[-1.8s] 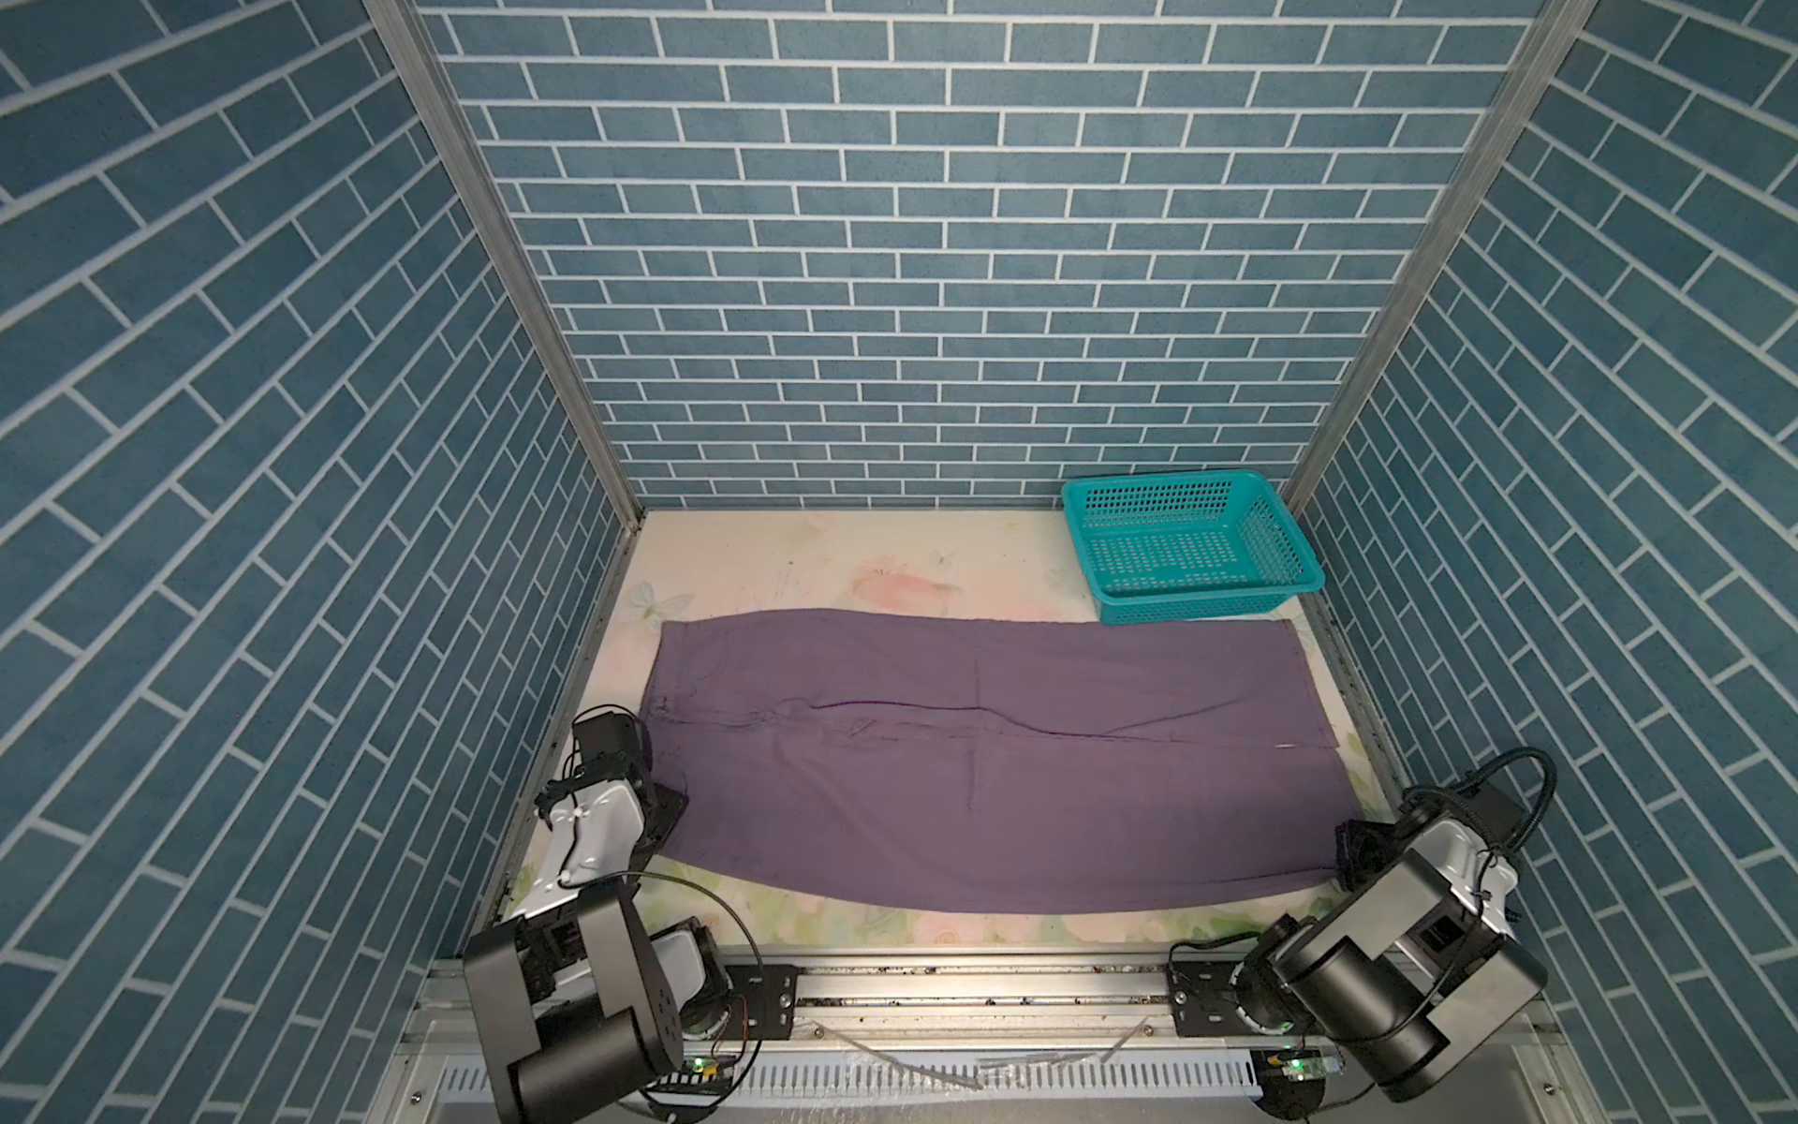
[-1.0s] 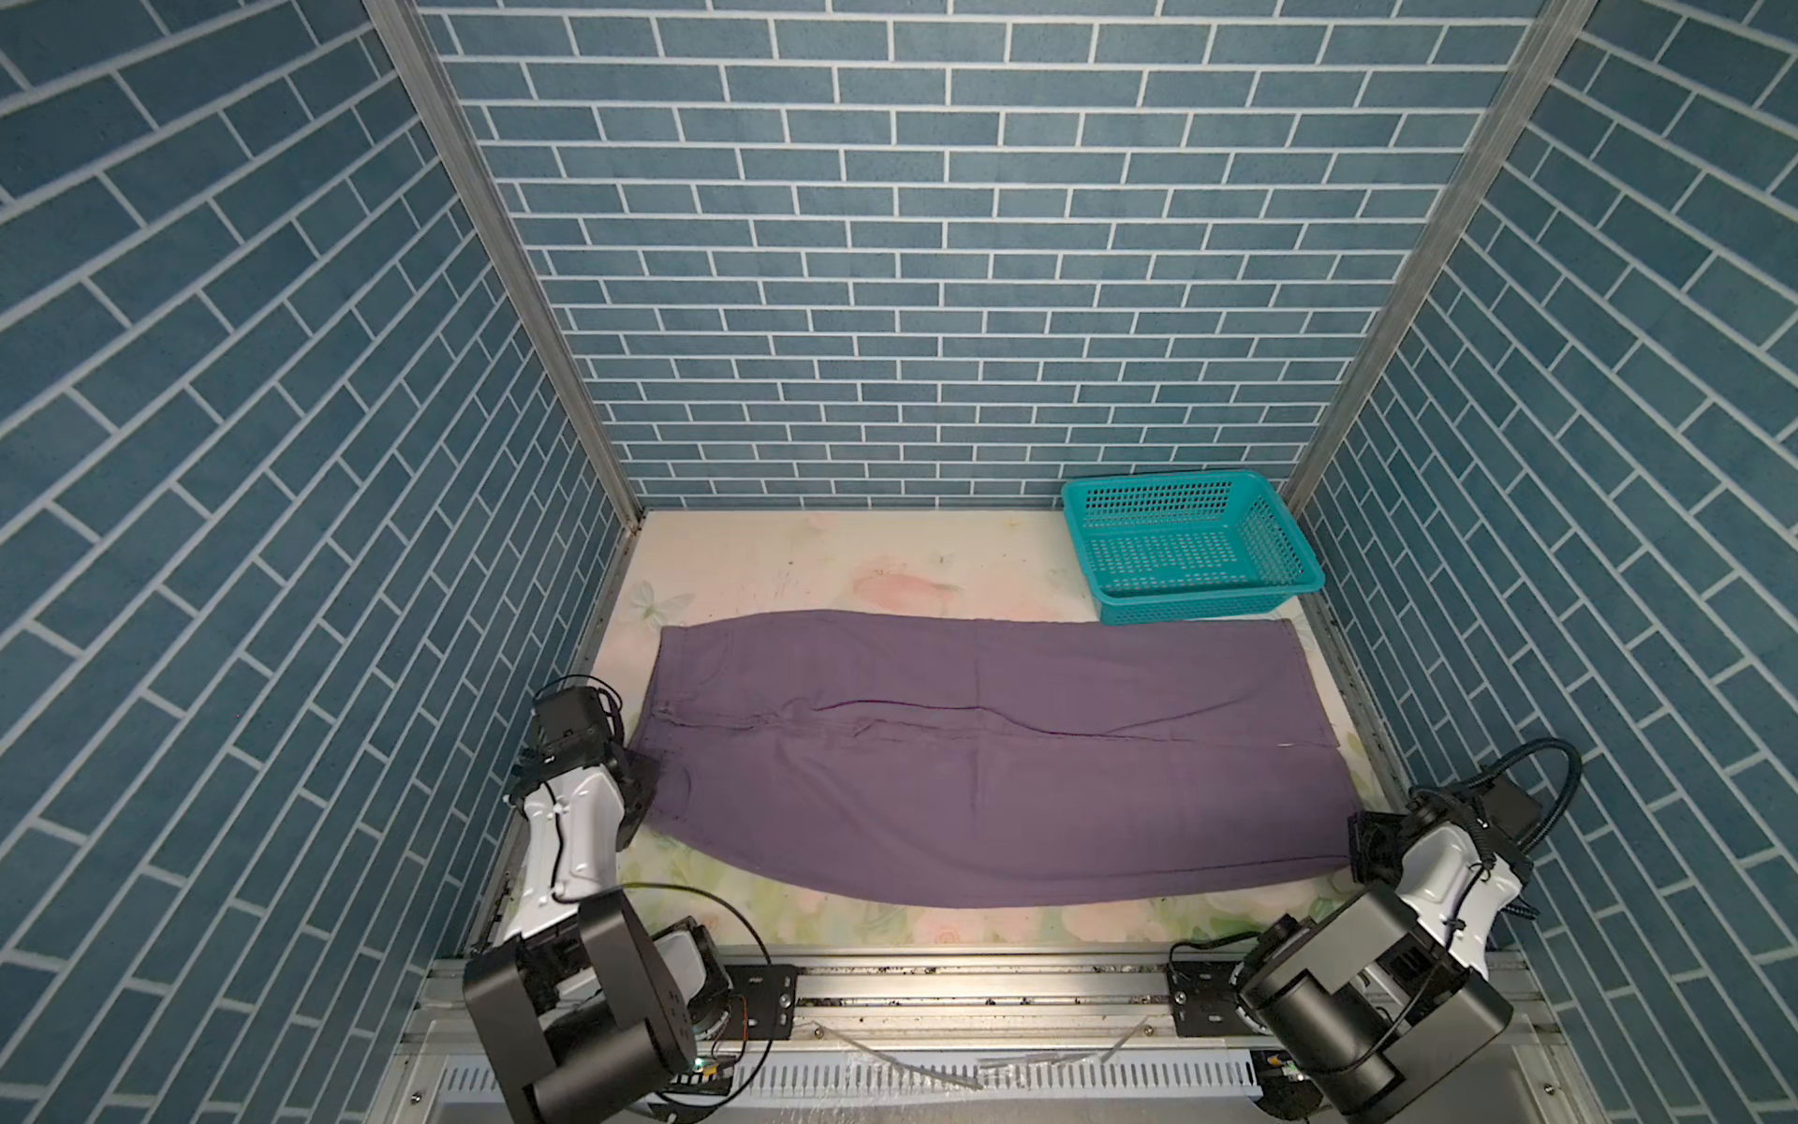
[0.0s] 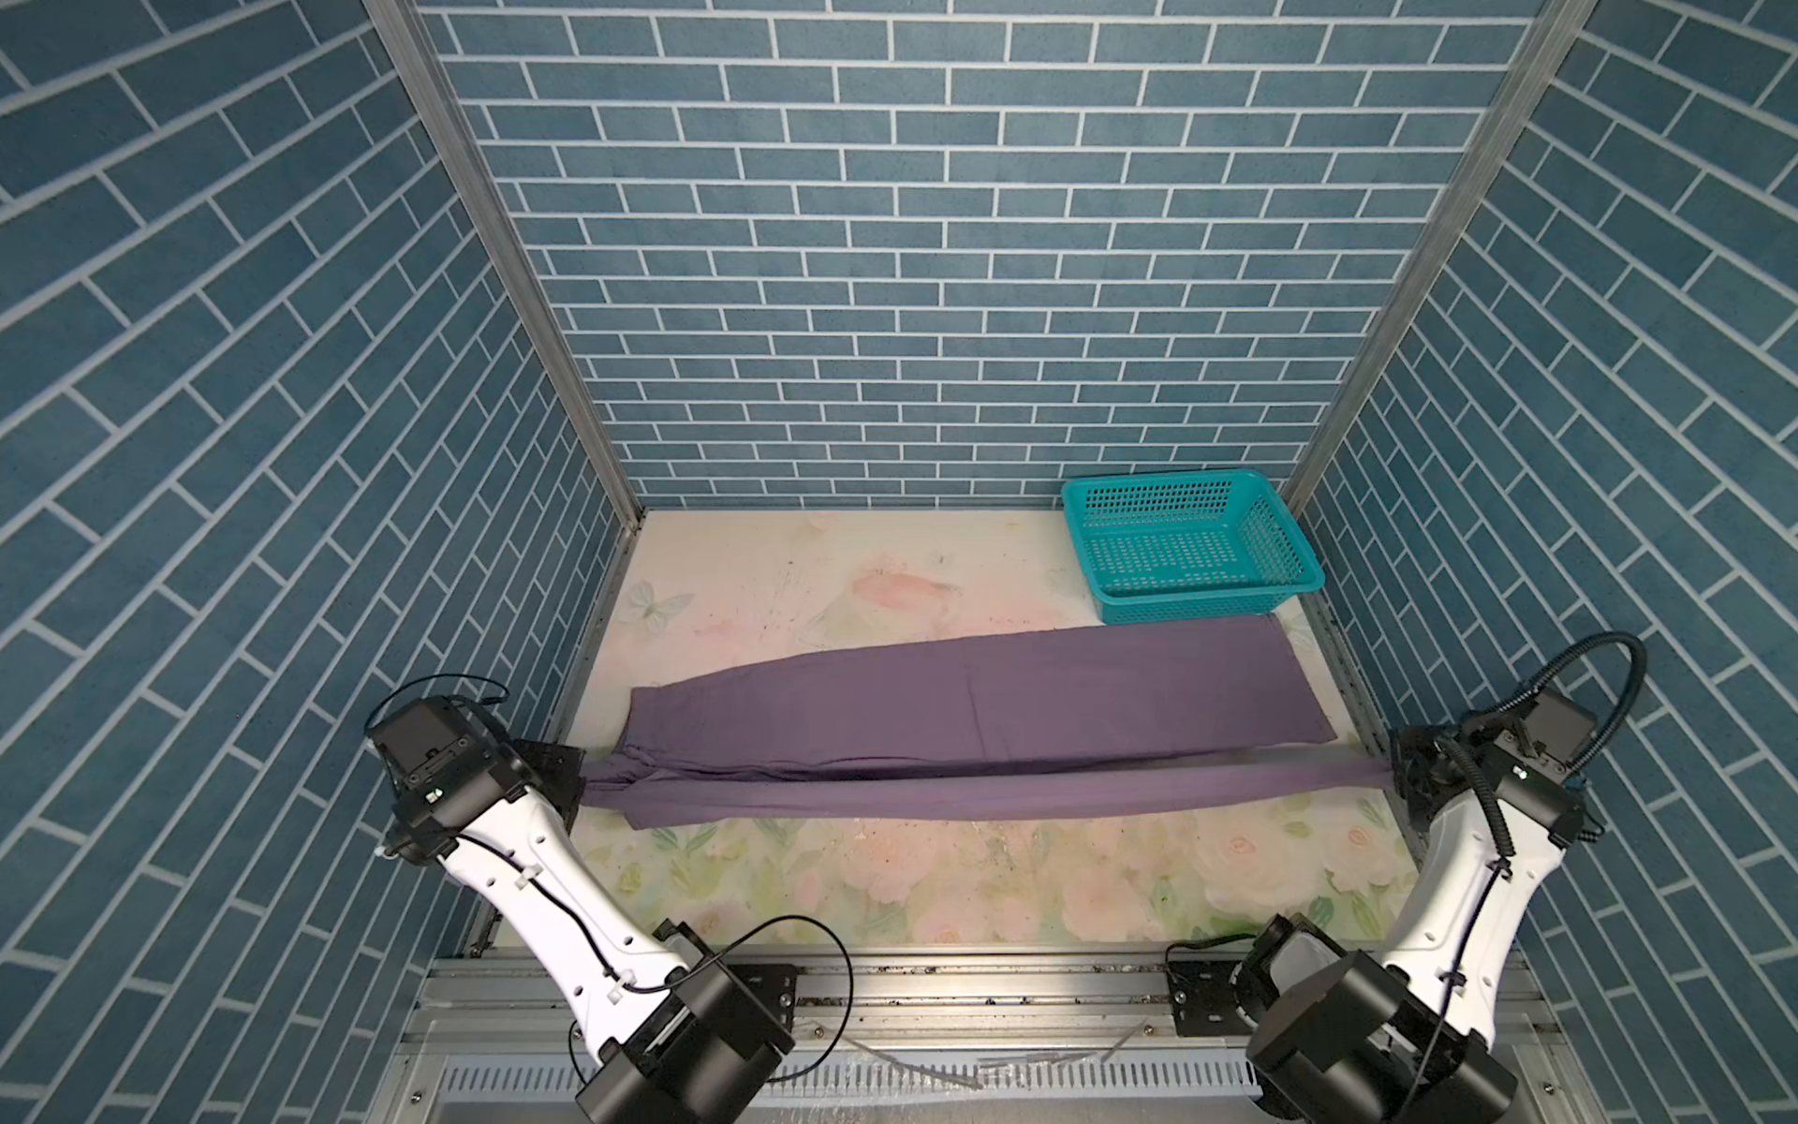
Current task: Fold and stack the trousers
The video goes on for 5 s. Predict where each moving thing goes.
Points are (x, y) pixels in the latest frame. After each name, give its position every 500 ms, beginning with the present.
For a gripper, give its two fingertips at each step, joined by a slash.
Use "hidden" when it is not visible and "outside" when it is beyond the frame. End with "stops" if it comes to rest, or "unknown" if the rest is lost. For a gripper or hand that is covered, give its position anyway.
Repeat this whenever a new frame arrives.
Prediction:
purple trousers: (1006, 731) (992, 719) (978, 708) (978, 705) (1017, 717) (988, 725) (974, 726) (970, 723) stops
robot's left gripper: (568, 793)/(569, 789) (554, 743)/(556, 739) (583, 694)/(585, 691) (580, 690)/(582, 687) (555, 749)/(557, 745) (581, 747)/(583, 743) (605, 716)/(607, 712) (617, 716)/(619, 713) (630, 703)/(632, 701) (611, 648)/(627, 627) (664, 668)/(675, 655)
robot's right gripper: (1406, 763)/(1406, 766) (1356, 702)/(1357, 704) (1369, 642)/(1370, 643) (1380, 648)/(1381, 649) (1439, 678)/(1441, 680) (1393, 677)/(1394, 679) (1336, 650)/(1338, 652) (1297, 634)/(1298, 636) (1267, 620)/(1280, 637) (1272, 599)/(1289, 620) (1260, 671)/(1261, 672)

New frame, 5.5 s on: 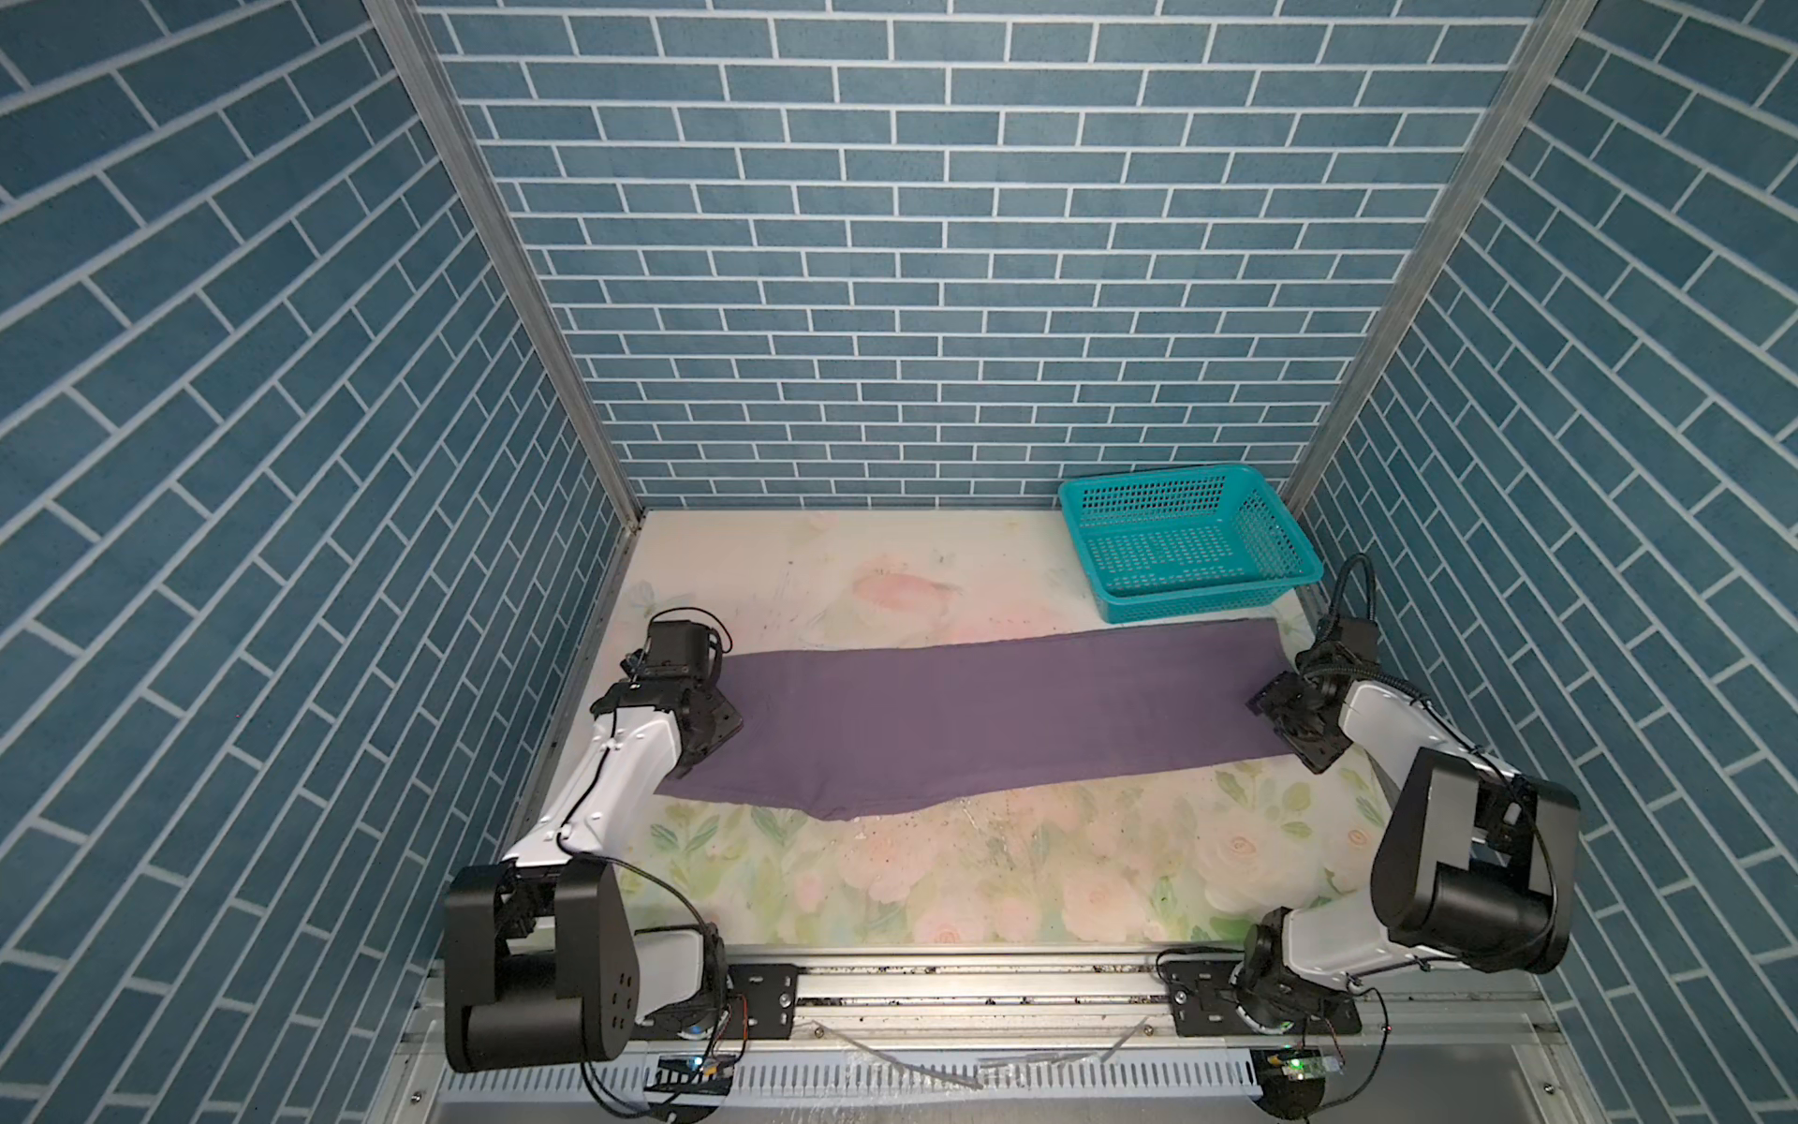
purple trousers: (961, 719) (960, 719) (944, 721) (901, 728) stops
robot's left gripper: (689, 751)/(721, 724) (704, 774)/(723, 758) (692, 757)/(692, 757) (640, 744)/(640, 743) (670, 692)/(689, 675) (811, 631)/(837, 623) (999, 645)/(1023, 646) (1051, 706)/(1071, 710) stops
robot's right gripper: (1259, 710)/(1299, 748) (1260, 710)/(1288, 735) (1262, 727)/(1263, 728) (1222, 748)/(1233, 762) (1242, 723)/(1259, 744) (1265, 722)/(1295, 757) (1264, 737)/(1303, 800) (1263, 732)/(1297, 789) (1263, 703)/(1284, 742) (1244, 694)/(1274, 742) (1229, 737)/(1272, 790)

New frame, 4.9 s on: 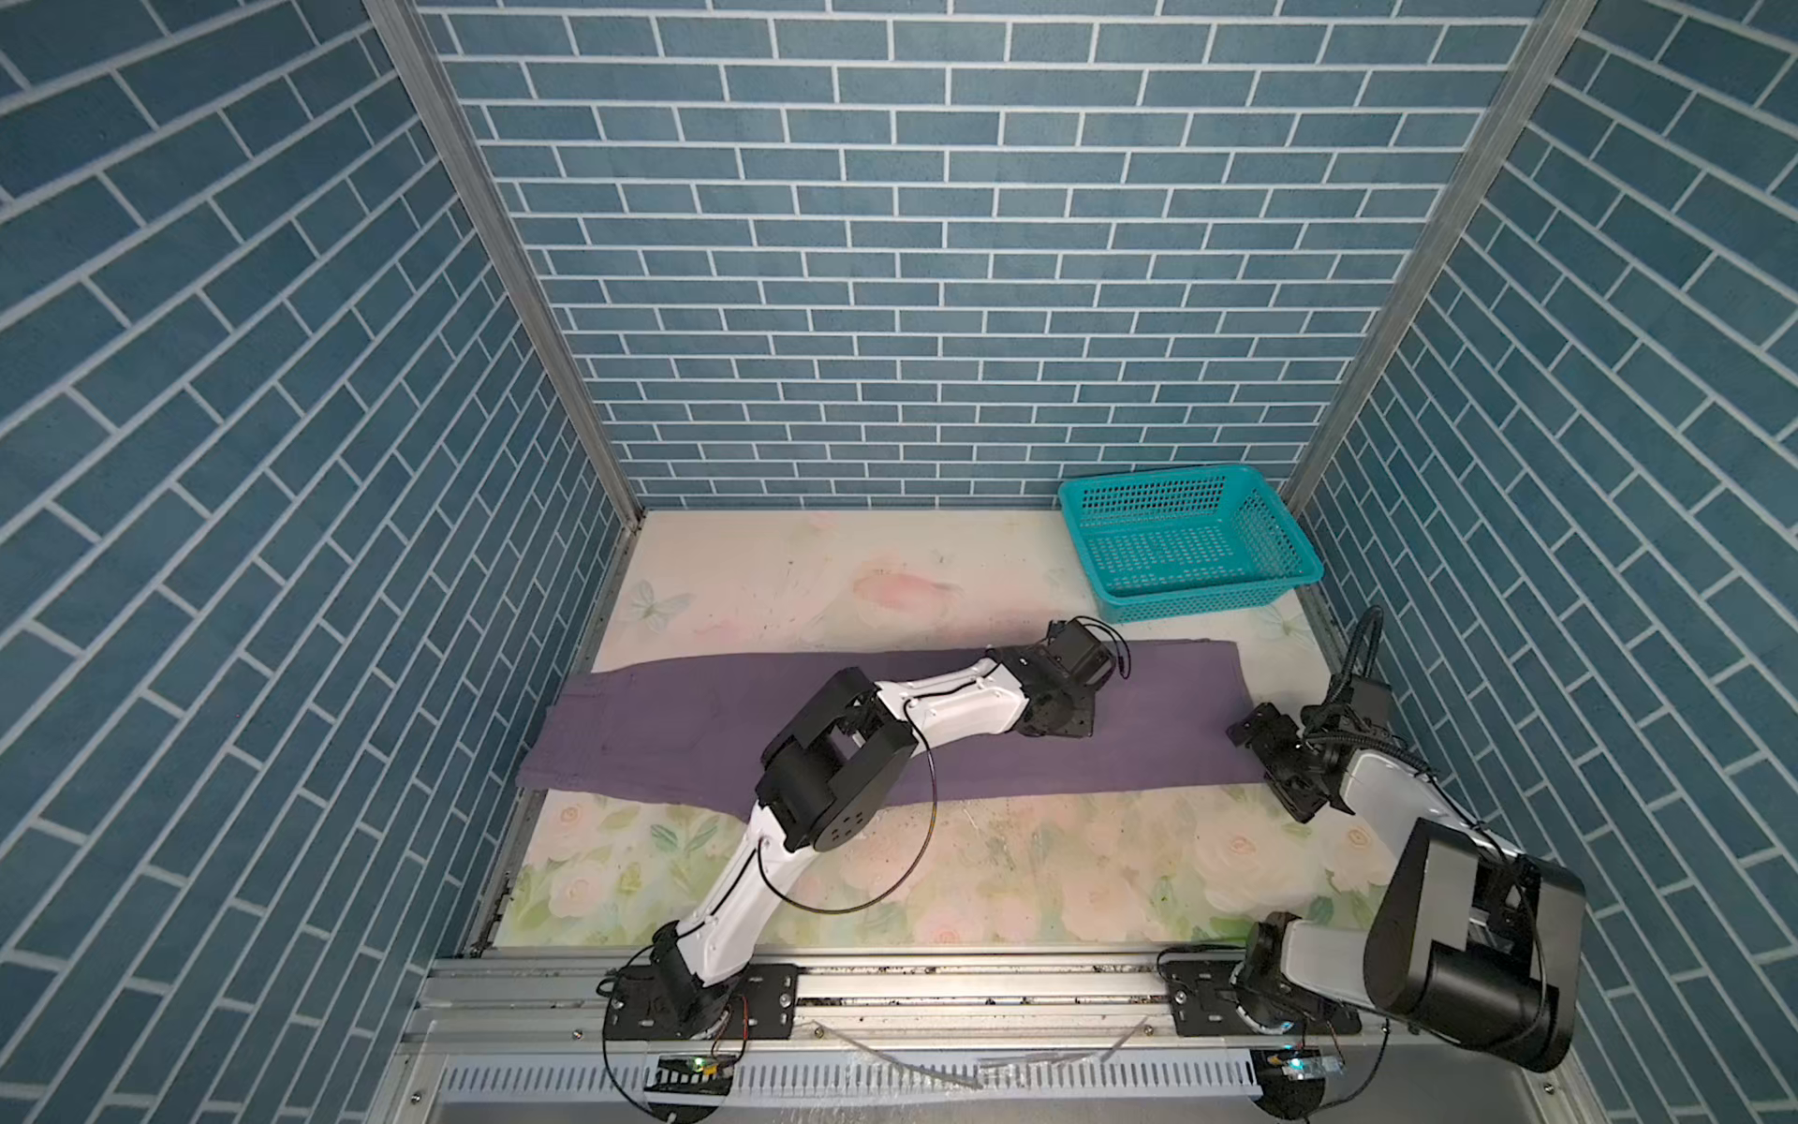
robot's left gripper: (1061, 715)/(1080, 717) (1064, 717)/(1082, 718) (1064, 717)/(1082, 719) (1068, 682)/(1100, 685) (1019, 619)/(1056, 617) (1011, 657)/(1045, 653) (1013, 677)/(1043, 674) (1017, 687)/(1046, 685) (922, 687)/(950, 680) (761, 720)/(797, 698) (726, 771)/(757, 744)
robot's right gripper: (1229, 735)/(1271, 788) (1233, 730)/(1264, 772) (1232, 730)/(1233, 733) (1254, 714)/(1256, 717) (1278, 692)/(1280, 695) (1267, 726)/(1287, 759) (1283, 730)/(1284, 731) (1220, 680)/(1247, 698) (1210, 659)/(1237, 674) (1206, 655)/(1215, 659) (1237, 660)/(1239, 660)

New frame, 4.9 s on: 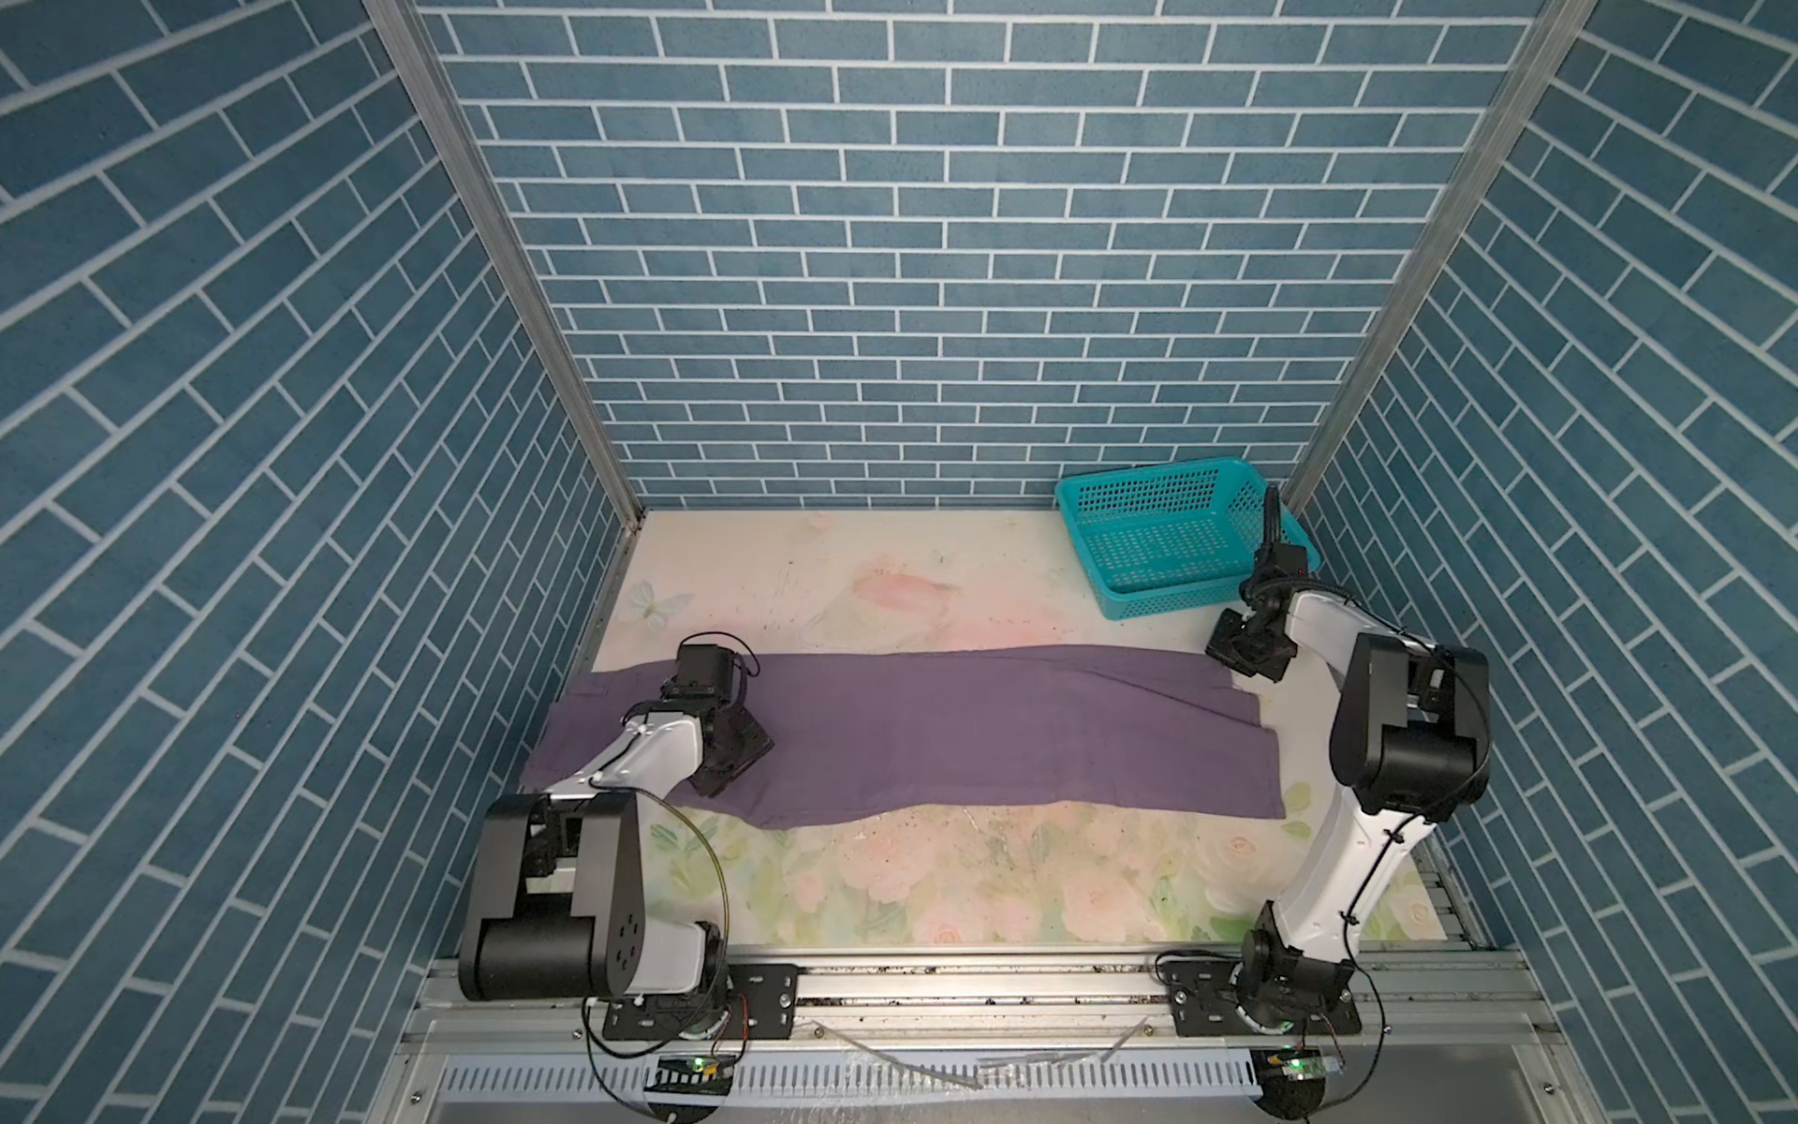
purple trousers: (902, 733) (909, 737) (913, 739) (913, 739) (915, 735) (910, 731) (908, 731) (907, 731) (907, 731) (935, 737) (970, 747)
robot's left gripper: (728, 772)/(759, 746) (725, 763)/(754, 737) (728, 759)/(756, 733) (730, 755)/(757, 730) (730, 753)/(758, 729) (731, 751)/(758, 727) (735, 750)/(764, 724) (775, 715)/(808, 692) (792, 727)/(824, 705) (863, 697)/(897, 683) (946, 685)/(962, 681)
robot's right gripper: (1227, 660)/(1228, 661) (1258, 646)/(1261, 648) (1260, 666)/(1291, 685) (1246, 688)/(1269, 704) (1266, 680)/(1268, 681) (1274, 645)/(1278, 647) (1264, 669)/(1306, 696) (1219, 774)/(1263, 810) (1237, 769)/(1238, 770) (1310, 745)/(1312, 747) (1320, 768)/(1322, 769)

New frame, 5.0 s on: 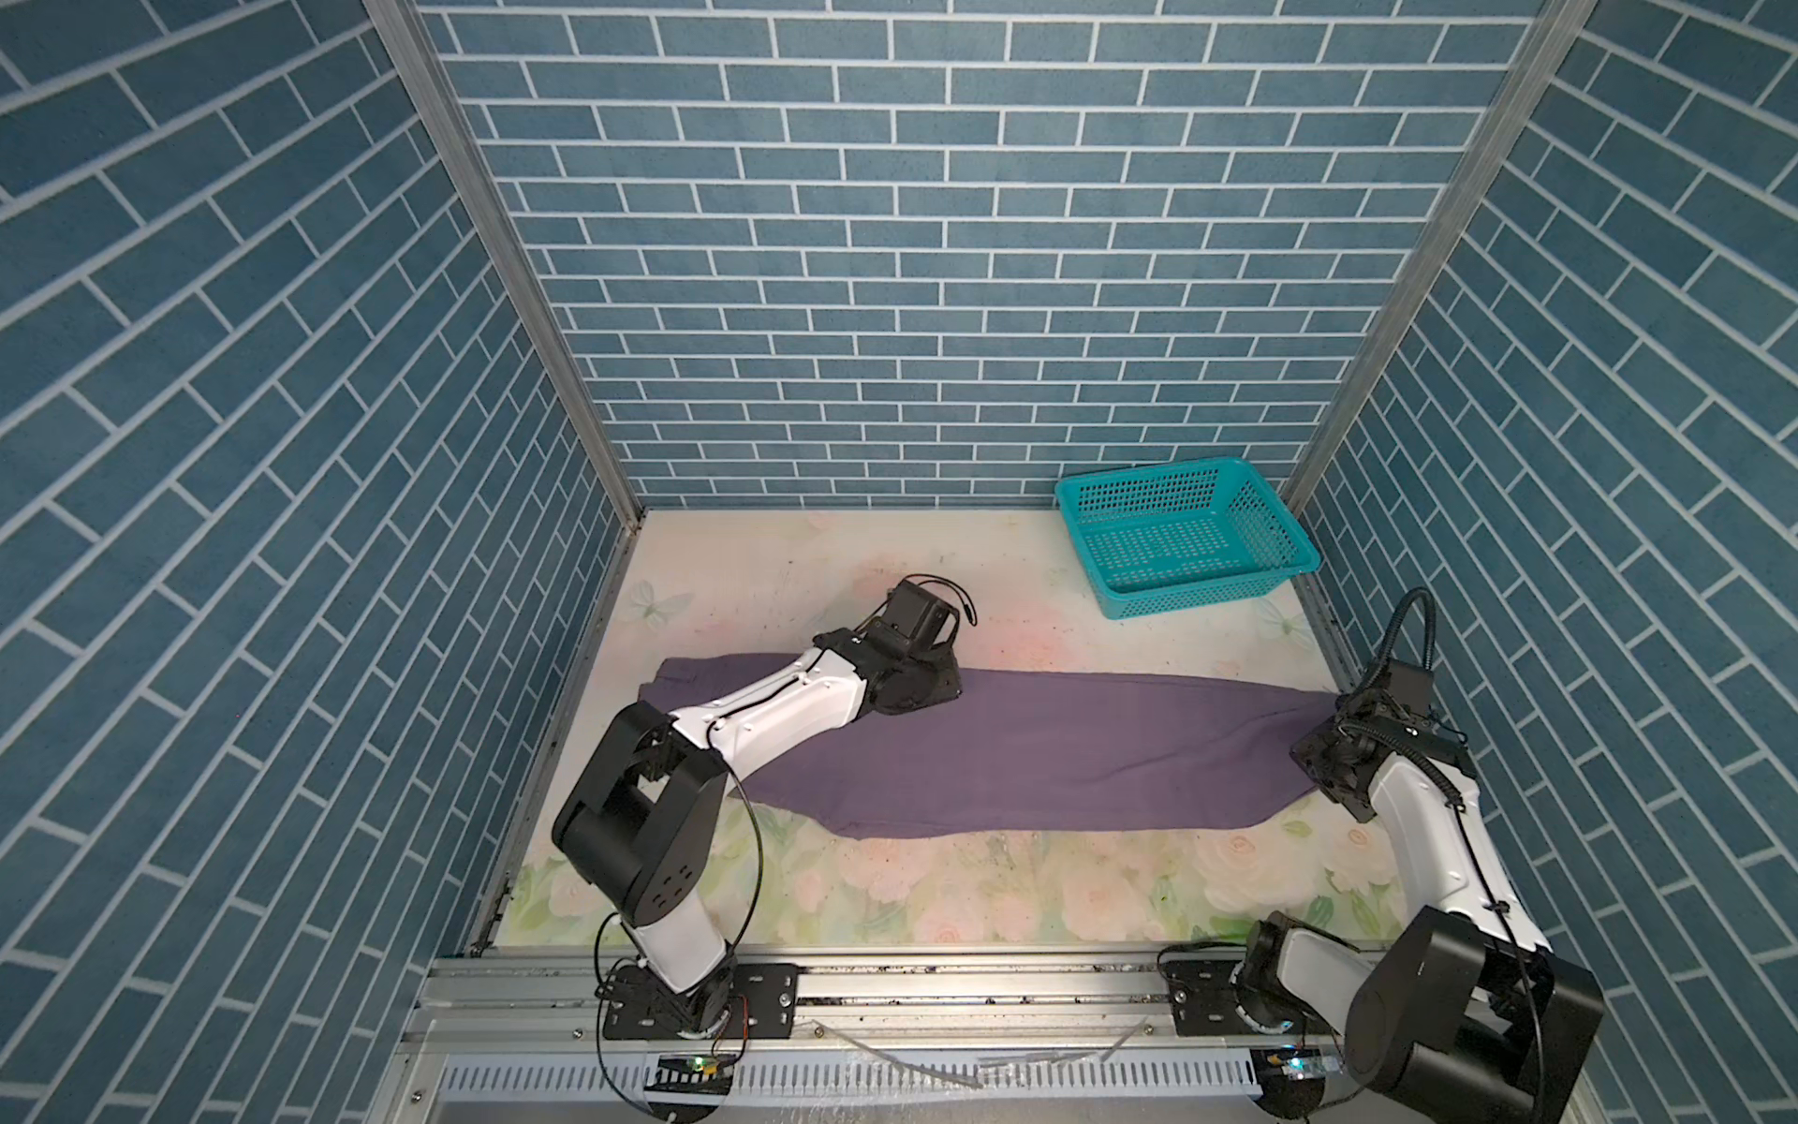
purple trousers: (972, 747) (938, 739) (930, 736) (922, 734) (901, 735) (884, 738) (879, 741) (879, 742) (879, 742) (890, 745) (906, 750)
robot's left gripper: (935, 687)/(956, 681) (1090, 727)/(1090, 727) (1143, 730)/(1143, 730) (1145, 747)/(1145, 747) (946, 596)/(967, 581) (756, 676)/(784, 648) (750, 733)/(783, 700) (781, 738)/(813, 712) (836, 745)/(864, 726) (854, 735)/(861, 730) (863, 716)/(883, 703)
robot's right gripper: (1322, 772)/(1324, 774) (1260, 652)/(1261, 654) (1205, 637)/(1206, 638) (1187, 615)/(1189, 616) (1106, 594)/(1108, 595) (907, 673)/(909, 673) (851, 787)/(868, 771) (948, 778)/(981, 759) (1050, 798)/(1101, 803) (1067, 783)/(1073, 785) (1120, 809)/(1130, 814)

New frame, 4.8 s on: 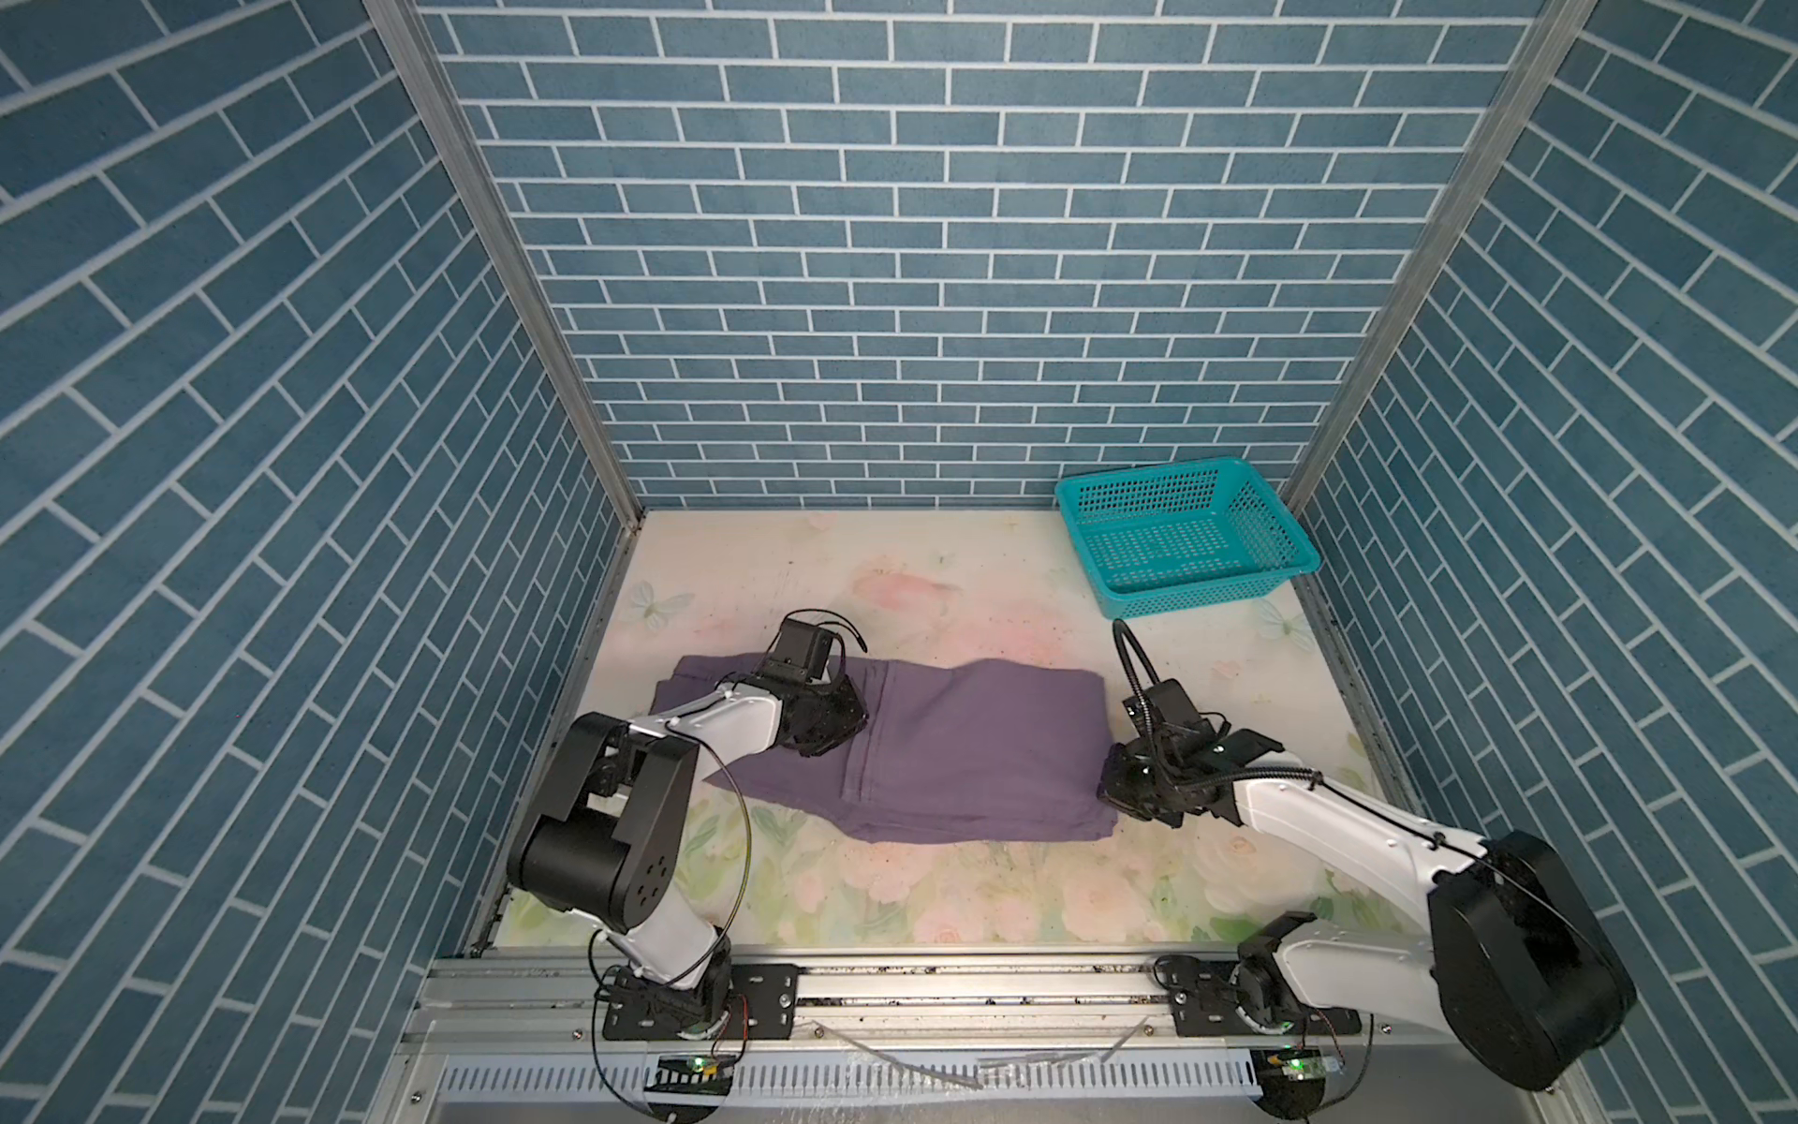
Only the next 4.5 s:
purple trousers: (899, 747) (914, 752) (934, 757) (985, 768) (997, 770) (975, 764) (941, 762) (930, 764) (920, 762) (913, 766)
robot's left gripper: (861, 724)/(866, 721) (875, 713)/(898, 699) (936, 709)/(939, 707) (926, 705)/(929, 703) (835, 641)/(842, 636) (747, 681)/(757, 673) (739, 708)/(749, 700) (740, 727)/(753, 717) (754, 759)/(767, 747) (766, 772)/(778, 762)
robot's right gripper: (1104, 793)/(1106, 794) (1110, 805)/(1150, 826) (1103, 782)/(1129, 801) (1162, 802)/(1164, 804) (1247, 744)/(1248, 746) (1086, 672)/(1088, 672) (928, 680)/(930, 680) (873, 711)/(875, 711) (835, 733)/(837, 733) (779, 724)/(802, 722)

